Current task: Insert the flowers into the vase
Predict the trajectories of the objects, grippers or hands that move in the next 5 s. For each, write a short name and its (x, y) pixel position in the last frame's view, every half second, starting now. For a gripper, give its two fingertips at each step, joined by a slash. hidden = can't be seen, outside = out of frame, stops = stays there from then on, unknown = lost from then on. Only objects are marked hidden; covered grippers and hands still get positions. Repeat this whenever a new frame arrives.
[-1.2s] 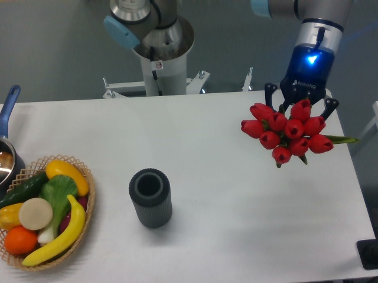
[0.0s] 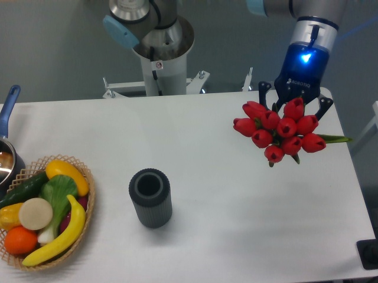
red tulip bouquet: (282, 131) (247, 142) (216, 141) (188, 129) (156, 114) (139, 109) (130, 111) (131, 125) (134, 140) (141, 152) (147, 162)
gripper: (292, 143)/(269, 136) (265, 166)/(243, 157) (227, 167)/(207, 155) (197, 154)/(178, 140) (162, 140)/(145, 124) (145, 134)/(128, 117) (137, 140)/(121, 123) (139, 152)/(124, 134) (141, 165)/(126, 147) (147, 177)/(133, 159) (152, 182)/(138, 165)

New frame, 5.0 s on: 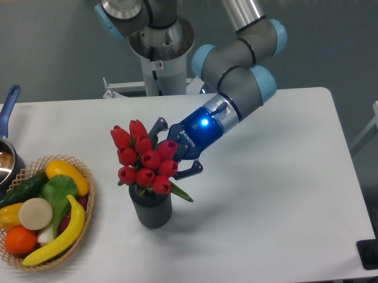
red tulip bouquet: (147, 162) (149, 165) (151, 167) (150, 168) (149, 169) (153, 171) (150, 175) (143, 181) stops
gripper: (152, 182)/(138, 165) (153, 183)/(140, 167) (154, 185)/(141, 169) (154, 187)/(141, 170) (154, 187)/(141, 170) (158, 190)/(140, 168) (160, 192)/(141, 168) (165, 194)/(141, 165) (172, 190)/(146, 163) (204, 168)/(174, 147) (282, 129)/(244, 121)

